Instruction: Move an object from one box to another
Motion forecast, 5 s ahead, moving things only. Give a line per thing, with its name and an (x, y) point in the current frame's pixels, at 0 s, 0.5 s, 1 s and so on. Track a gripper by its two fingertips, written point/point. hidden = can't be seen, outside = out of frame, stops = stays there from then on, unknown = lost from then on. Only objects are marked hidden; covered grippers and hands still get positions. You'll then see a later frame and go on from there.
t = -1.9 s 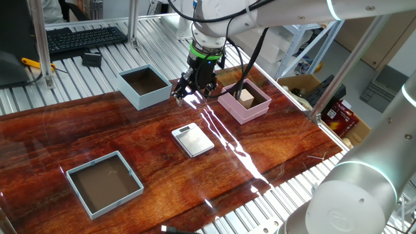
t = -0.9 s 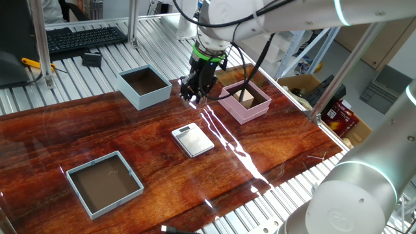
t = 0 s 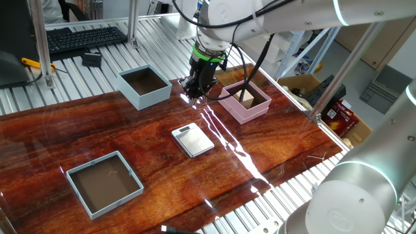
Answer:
gripper: (191, 104)/(191, 104) (197, 104)/(197, 104) (204, 104)/(204, 104) (205, 102)/(205, 102) (207, 95)/(207, 95) (212, 88)/(212, 88) (217, 85)/(217, 85) stops

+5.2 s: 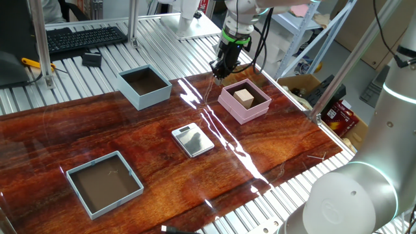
gripper: (217, 84)/(217, 84) (218, 84)/(218, 84) (218, 84)/(218, 84) (218, 84)/(218, 84) (217, 83)/(217, 83) (218, 79)/(218, 79) (221, 77)/(221, 77) (222, 74)/(222, 74) (222, 67)/(222, 67) stops

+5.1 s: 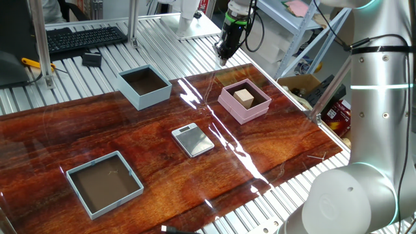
gripper: (222, 65)/(222, 65) (223, 65)/(223, 65) (222, 65)/(222, 65) (222, 64)/(222, 64) (225, 66)/(225, 66) (228, 69)/(231, 68) (232, 73)/(235, 72) (234, 76)/(237, 75) (233, 81)/(236, 80) (230, 85)/(239, 81) (230, 86)/(239, 81)

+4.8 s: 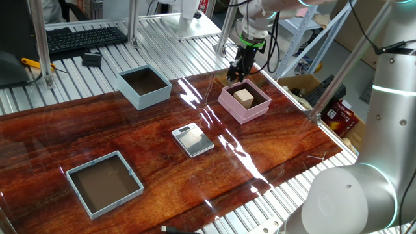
gripper: (230, 86)/(239, 81) (230, 85)/(239, 81) (230, 85)/(239, 81) (228, 84)/(242, 80) (228, 83)/(242, 79) (228, 83)/(242, 79) (228, 83)/(242, 80) (228, 83)/(242, 80) (231, 84)/(245, 80) (233, 87)/(247, 83) (233, 90)/(247, 86)

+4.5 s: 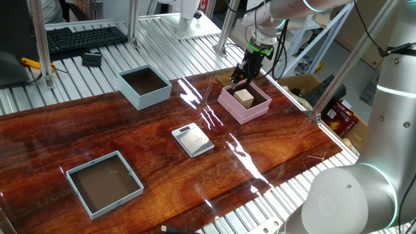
gripper: (233, 88)/(247, 84) (233, 90)/(247, 86) (233, 90)/(246, 85) (235, 90)/(244, 86) (239, 89)/(239, 89) stops

